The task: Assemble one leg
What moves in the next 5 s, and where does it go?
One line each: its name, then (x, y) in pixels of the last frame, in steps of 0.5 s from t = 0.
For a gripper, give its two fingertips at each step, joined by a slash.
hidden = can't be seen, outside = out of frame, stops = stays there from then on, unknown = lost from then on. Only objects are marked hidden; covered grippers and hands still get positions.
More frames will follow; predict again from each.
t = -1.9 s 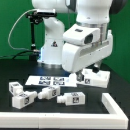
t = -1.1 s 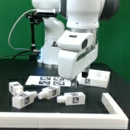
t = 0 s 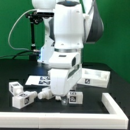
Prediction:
white table leg with tags: (70, 98) (68, 88) (65, 77) (60, 76) (57, 81) (56, 83) (55, 84) stops
gripper: (66, 103)/(72, 96) (67, 102)/(70, 98) (62, 80)/(66, 78) (61, 78)/(65, 76) (50, 81)/(56, 79) (49, 85)/(59, 82) (49, 80)/(64, 77) (51, 79)/(68, 77) (48, 81)/(66, 79) (46, 83)/(65, 82) (40, 92)/(59, 91)

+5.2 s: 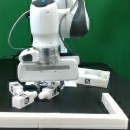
white table leg with tags: (49, 92) (44, 85) (37, 84) (35, 84) stops
gripper: (41, 92)/(58, 92) (43, 90)/(51, 89) (31, 84)/(39, 83) (28, 85)/(41, 84) (40, 71)/(57, 71) (54, 75)/(70, 75) (69, 72)/(84, 72) (69, 73)/(84, 74) (81, 74)/(96, 73) (81, 77)/(94, 74) (83, 79)/(95, 76)

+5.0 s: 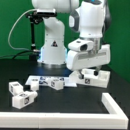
white square tabletop: (90, 77) (90, 77) (90, 78) (90, 76) (85, 62) (82, 62) (77, 65) (73, 70) (74, 81) (75, 93) (77, 101)
gripper: (83, 79)/(95, 76) (83, 84)/(91, 80) (80, 86)/(87, 82) (80, 82)/(80, 81) (65, 63)/(66, 63) (65, 64)/(66, 64) (50, 68)/(51, 68) (49, 69)/(50, 69) (45, 81)/(46, 81) (46, 85)/(47, 85) (51, 103)/(52, 103)

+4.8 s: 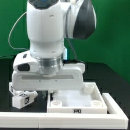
white square tabletop: (76, 100) (79, 103) (83, 105) (84, 107) stops
gripper: (47, 97)/(49, 97) (54, 105)/(55, 105) (53, 106)/(55, 106) (54, 107)/(56, 107) (48, 92)/(59, 92) (41, 89)/(63, 89) (50, 74)/(70, 73) (52, 78)/(70, 74) (54, 78)/(70, 74) (48, 79)/(63, 77) (50, 82)/(65, 80)

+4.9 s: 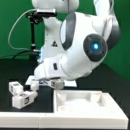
white table leg with tags: (55, 84) (57, 83) (67, 76) (79, 76) (91, 75) (100, 77) (102, 85) (107, 92) (108, 94) (108, 96) (107, 95)
gripper: (49, 80)/(64, 78) (52, 83)/(63, 82) (64, 76)/(71, 75) (69, 67)/(77, 66) (80, 72)/(89, 71) (93, 75)/(103, 74) (95, 81)/(104, 81) (101, 91)/(111, 90) (103, 94)/(112, 93) (101, 95)/(110, 94) (96, 95)/(114, 94)

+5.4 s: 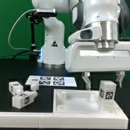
white table leg with tags: (107, 95) (107, 95) (107, 95) (107, 96) (107, 96) (108, 96) (108, 96) (108, 97) (108, 97) (108, 97) (109, 97)
gripper: (93, 89)/(115, 88) (96, 91)/(119, 90) (103, 91)/(114, 91) (102, 90)/(112, 92) (102, 89)/(109, 93) (98, 89)/(122, 93) (97, 91)/(121, 91) (104, 91)/(116, 91) (106, 91)/(116, 93) (109, 91)/(115, 94) (98, 90)/(120, 92)

